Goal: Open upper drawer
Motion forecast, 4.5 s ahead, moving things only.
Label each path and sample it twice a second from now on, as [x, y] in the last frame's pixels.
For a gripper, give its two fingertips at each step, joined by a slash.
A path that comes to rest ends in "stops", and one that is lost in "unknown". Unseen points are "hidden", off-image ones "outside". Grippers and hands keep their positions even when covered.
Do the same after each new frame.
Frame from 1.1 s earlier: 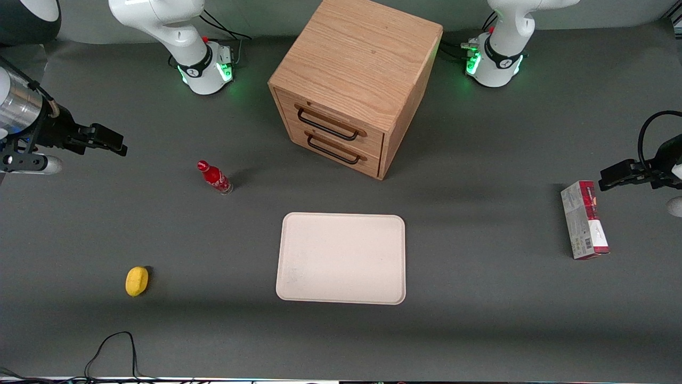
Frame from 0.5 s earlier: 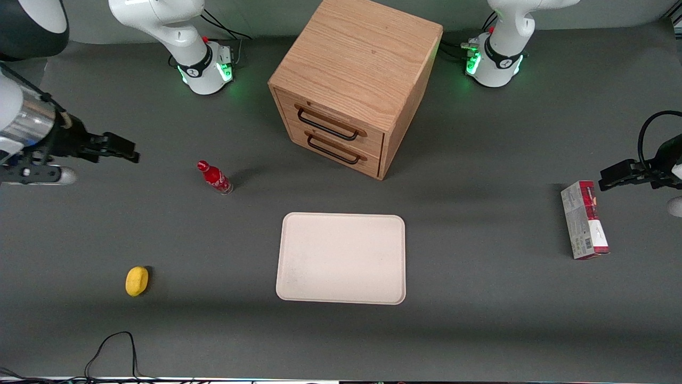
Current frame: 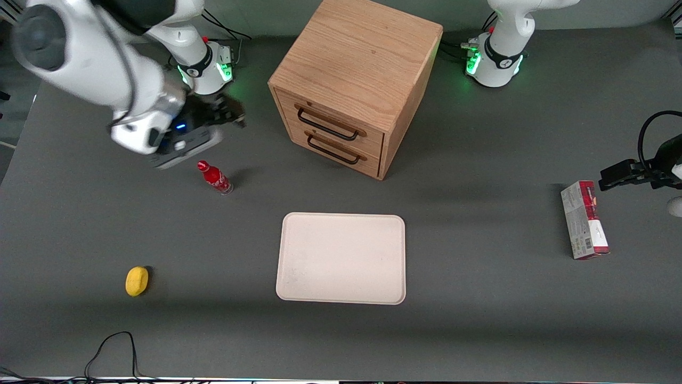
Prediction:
wooden drawer with black handle: [347, 87] [347, 87] [347, 87] [347, 87] [347, 87] [338, 105] [325, 129] [312, 152] [309, 158] [309, 158]
gripper: [206, 142]/[241, 124] [273, 132]/[299, 102] [304, 138]/[324, 108] [306, 148]/[325, 121] [307, 154]/[326, 127] [298, 176]/[317, 149] [269, 212]/[291, 185] [254, 233]/[276, 205] [231, 216]/[260, 191] [131, 172]/[169, 168]

